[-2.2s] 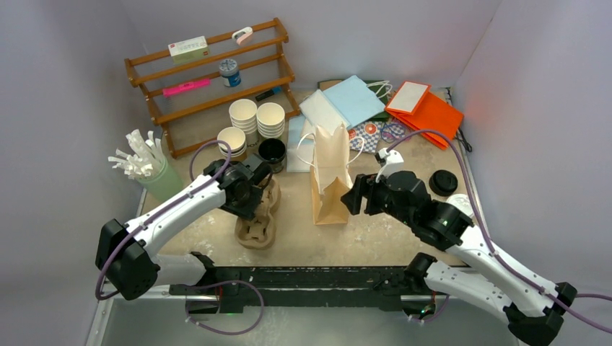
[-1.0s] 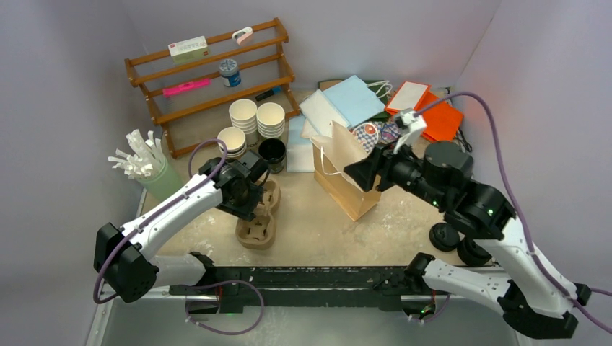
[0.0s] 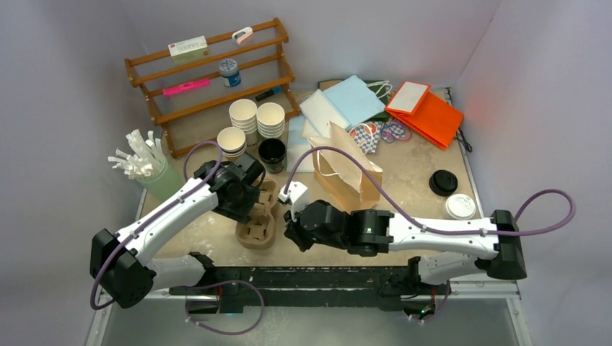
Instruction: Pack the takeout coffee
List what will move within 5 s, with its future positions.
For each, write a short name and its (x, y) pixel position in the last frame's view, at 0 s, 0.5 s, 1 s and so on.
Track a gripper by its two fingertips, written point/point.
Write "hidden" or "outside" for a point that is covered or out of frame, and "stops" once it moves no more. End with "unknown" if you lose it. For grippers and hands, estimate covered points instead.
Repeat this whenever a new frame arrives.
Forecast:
robot's right gripper: (285, 232)/(285, 232) (283, 220)/(285, 218) (284, 210)/(288, 210) (278, 203)/(283, 203) (277, 202)/(282, 202) (277, 202)/(282, 202) (277, 202)/(283, 201) stops

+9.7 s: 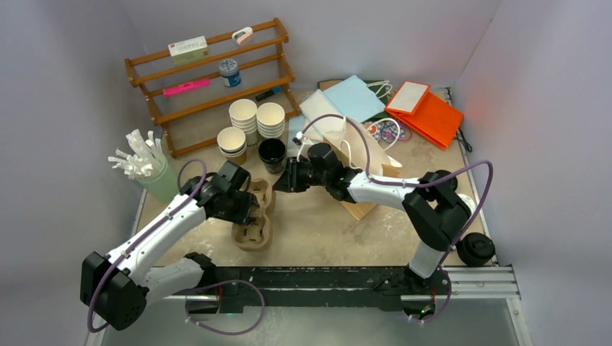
robot's left gripper: (254, 218)/(257, 206) (254, 218)/(257, 207) (253, 217)/(256, 206) (252, 217)/(255, 206) (250, 217)/(253, 202) (248, 203)/(256, 189) (249, 182)/(270, 179) (262, 182)/(282, 184) (259, 192)/(276, 194) (263, 196)/(272, 197) (264, 194)/(269, 194)
robot's right gripper: (273, 187)/(277, 186) (273, 189)/(276, 189) (272, 189)/(275, 189) (273, 189)/(275, 189) (276, 193)/(278, 192) (276, 191)/(280, 190) (282, 192)/(285, 192) (284, 194)/(287, 193) (283, 193)/(286, 193) (283, 195)/(286, 194) (278, 195)/(281, 194)

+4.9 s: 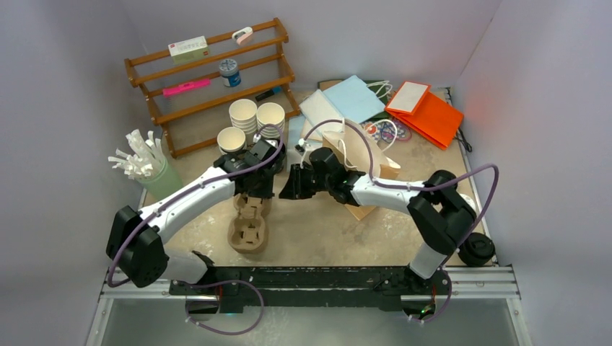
single pulp cup carrier: (250, 217) (248, 213) (254, 204) (276, 207) (287, 221) (289, 227) stops
robot's left gripper: (264, 195)/(269, 195) (262, 191)/(267, 191) (269, 178)/(274, 178) (287, 179)/(291, 179) (291, 191)/(312, 190) (277, 209)/(295, 203) (283, 213)/(299, 199) (282, 196)/(298, 184) (292, 182)/(312, 204) (284, 201)/(284, 226) (289, 205)/(287, 230)
robot's right gripper: (280, 195)/(283, 195) (271, 194)/(276, 194) (277, 184)/(282, 183) (287, 177)/(295, 173) (316, 179)/(328, 171) (322, 172)/(336, 163) (327, 158)/(342, 149) (337, 151)/(352, 141) (345, 144)/(361, 133) (354, 140)/(372, 129) (352, 140)/(371, 129)

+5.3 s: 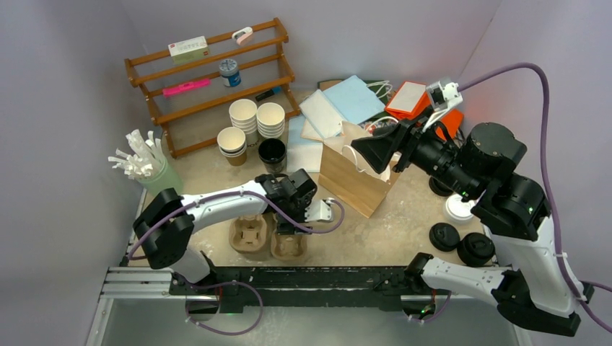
single pulp cup carrier: (289, 227) (293, 216) (295, 198) (300, 200) (305, 207) stops
robot's left gripper: (292, 208)/(290, 232) (291, 216)/(291, 227) (293, 172)/(301, 187) (286, 139)/(307, 159) (280, 184)/(305, 205) (296, 196)/(315, 217) (301, 201)/(314, 216) (301, 199)/(314, 215) (301, 202)/(311, 213) (304, 193)/(312, 201) (300, 193)/(316, 210)
robot's right gripper: (354, 139)/(373, 129) (365, 144)/(385, 136) (362, 158)/(385, 155) (358, 152)/(381, 149) (371, 150)/(394, 149) stops

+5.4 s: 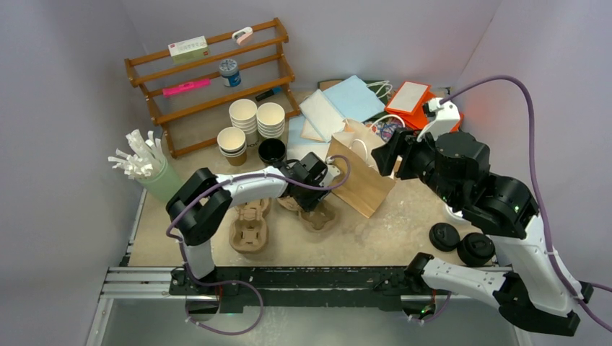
single pulp cup carrier: (306, 208) (302, 203) (298, 176) (302, 131) (335, 124) (358, 121) (357, 128) (355, 135) (353, 146) (358, 161) (365, 173)
robot's left gripper: (307, 201)/(313, 208) (305, 197)/(309, 202) (296, 167)/(302, 173) (303, 115)/(310, 120) (360, 103)/(365, 106) (366, 121)/(369, 122) (360, 122)/(362, 122) (355, 133)/(358, 133) (345, 142)/(349, 143) (355, 158)/(360, 161) (360, 165)/(365, 169)
robot's right gripper: (373, 149)/(396, 147) (374, 148)/(397, 146) (369, 145)/(389, 144) (351, 162)/(366, 161) (376, 155)/(392, 156) (379, 156)/(389, 157) (376, 140)/(390, 144) (381, 129)/(387, 131) (386, 122)/(386, 122) (386, 127)/(386, 127) (387, 140)/(388, 140)

